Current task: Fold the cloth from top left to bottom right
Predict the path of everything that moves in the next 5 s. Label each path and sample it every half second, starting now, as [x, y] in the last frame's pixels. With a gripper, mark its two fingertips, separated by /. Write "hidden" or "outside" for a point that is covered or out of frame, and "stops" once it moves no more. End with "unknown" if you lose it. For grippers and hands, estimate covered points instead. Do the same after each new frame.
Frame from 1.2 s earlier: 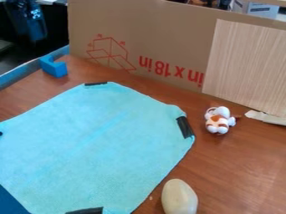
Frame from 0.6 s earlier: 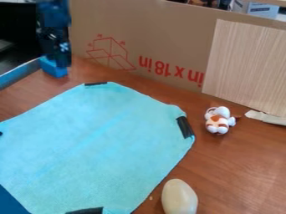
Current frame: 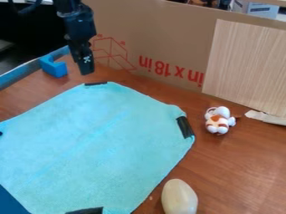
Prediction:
turquoise cloth with black tape: [89, 147] [89, 147] [89, 147] [89, 147] [89, 147] [89, 145] [89, 138] [88, 126] [88, 130] [89, 135] [90, 140]
black robot gripper: [88, 74]/[83, 66] [90, 79]/[86, 71] [92, 85]/[89, 77] [92, 89]/[90, 81] [91, 91]/[90, 85] [90, 86]/[90, 81] [88, 77]/[88, 74] [84, 68]/[84, 65] [86, 83]/[86, 80] [86, 101]/[87, 98] [85, 120]/[87, 116]

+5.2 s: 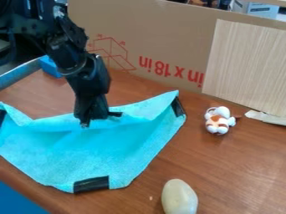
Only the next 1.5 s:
turquoise cloth with black tape: [91, 142] [93, 143] [96, 144] [97, 145]
black robot gripper: [85, 127]/[87, 123] [91, 143]/[97, 136] [96, 159]/[106, 149] [100, 155]/[114, 152]

